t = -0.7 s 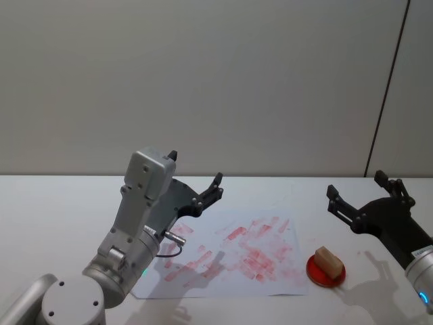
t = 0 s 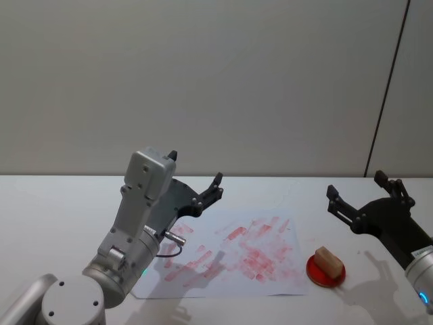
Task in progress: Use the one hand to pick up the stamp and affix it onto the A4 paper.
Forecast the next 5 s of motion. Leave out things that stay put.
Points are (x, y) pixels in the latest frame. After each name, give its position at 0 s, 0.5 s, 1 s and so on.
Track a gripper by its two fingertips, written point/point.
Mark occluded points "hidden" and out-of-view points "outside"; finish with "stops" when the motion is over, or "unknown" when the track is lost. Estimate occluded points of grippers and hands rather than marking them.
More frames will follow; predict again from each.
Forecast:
wooden block stamp: (328, 263) (328, 263) (328, 263) (328, 263) (328, 263) (328, 260) (327, 257) (313, 238) (302, 238) (291, 238) (288, 244)
robot's right gripper: (332, 191)/(376, 177) (328, 209)/(369, 193) (320, 236)/(358, 216) (316, 253)/(351, 231) (312, 265)/(345, 244) (316, 264)/(334, 253) (321, 256)/(329, 251) (307, 237)/(315, 232) (291, 231)/(299, 226) (284, 236)/(292, 231) (282, 244)/(289, 239)

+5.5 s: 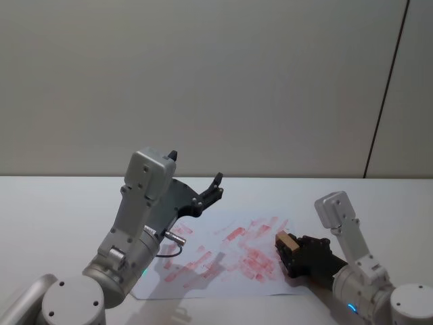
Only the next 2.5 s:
wooden block stamp: (288, 246) (296, 236) (311, 228) (324, 238) (329, 248) (334, 259)
robot's right gripper: (281, 245)/(288, 241) (287, 232)/(295, 227) (306, 223)/(314, 218) (321, 238)/(329, 234) (329, 252)/(337, 247) (325, 261)/(340, 252)

